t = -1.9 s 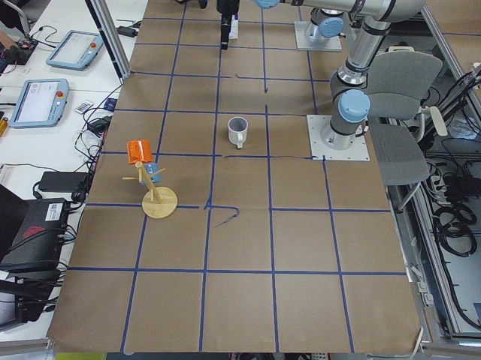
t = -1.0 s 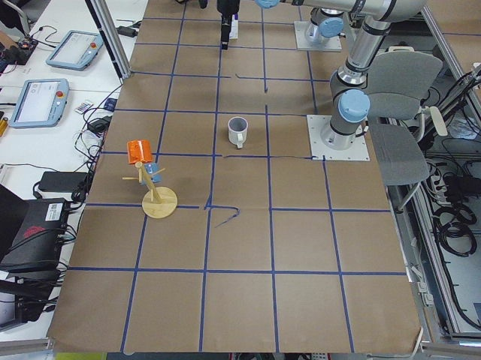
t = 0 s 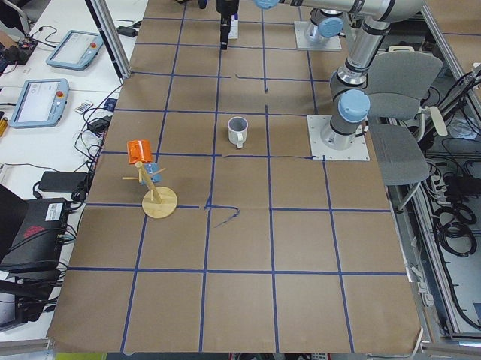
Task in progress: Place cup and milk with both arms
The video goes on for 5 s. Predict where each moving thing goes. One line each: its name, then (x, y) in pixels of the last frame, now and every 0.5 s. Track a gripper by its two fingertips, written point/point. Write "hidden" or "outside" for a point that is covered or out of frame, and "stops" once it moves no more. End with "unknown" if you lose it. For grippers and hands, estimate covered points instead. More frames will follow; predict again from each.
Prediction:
robot's left gripper: (224, 50)/(225, 36) (224, 50)/(225, 36) (224, 50)/(225, 35) (224, 50)/(225, 36) (223, 57)/(225, 42) (222, 92)/(224, 75) (225, 116)/(228, 100) (232, 124)/(235, 109) (231, 124)/(234, 110) (237, 123)/(236, 109) (243, 122)/(242, 116)
robot's right gripper: outside outside outside outside outside (224, 5)/outside (229, 14)/(227, 5) (230, 15)/(228, 8) (230, 11)/(229, 7) (226, 2)/outside (227, 11)/(227, 8)

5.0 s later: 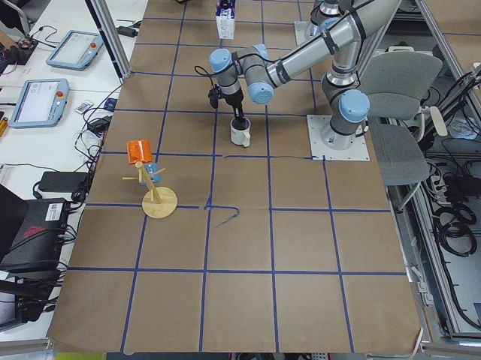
white mug: (240, 132) (233, 118) (226, 103) (220, 92) (217, 92) (212, 90) (201, 81) (190, 73) (184, 69) stops
blue and white milk carton: (225, 20) (228, 32) (231, 44) (233, 53) (231, 54) (228, 52) (224, 45) (220, 39) (214, 35) (207, 33) (199, 32)
robot's left gripper: (243, 123)/(242, 116) (235, 114)/(235, 113) (227, 91)/(227, 91) (217, 81)/(217, 80) (215, 83)/(215, 82) (212, 80)/(211, 80) (202, 67)/(202, 67) (182, 58)/(182, 57) (186, 58)/(186, 57) (181, 52)/(181, 39) (203, 46)/(207, 33)
robot's right gripper: (227, 10)/(227, 8) (228, 23)/(228, 20) (233, 38)/(233, 36) (235, 49)/(235, 46) (233, 50)/(233, 47) (232, 48)/(232, 46) (224, 38)/(224, 35) (220, 29)/(220, 27) (219, 28)/(219, 25) (218, 26)/(218, 24) (200, 24)/(201, 22)

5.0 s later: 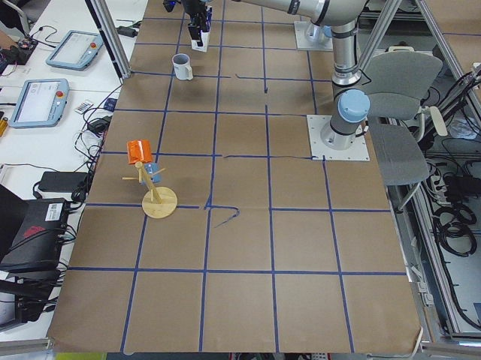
blue and white milk carton: (200, 31) (181, 36) (178, 40) (179, 41) stops
robot's left gripper: (202, 46)/(205, 33) (223, 47)/(228, 32) (236, 58)/(240, 43) (234, 58)/(237, 43) (231, 56)/(235, 41) stops
robot's right gripper: (202, 24)/(202, 21) (178, 30)/(179, 27) (179, 36)/(180, 33) (183, 39)/(183, 35) (180, 36)/(182, 27) (182, 8)/outside outside outside stops

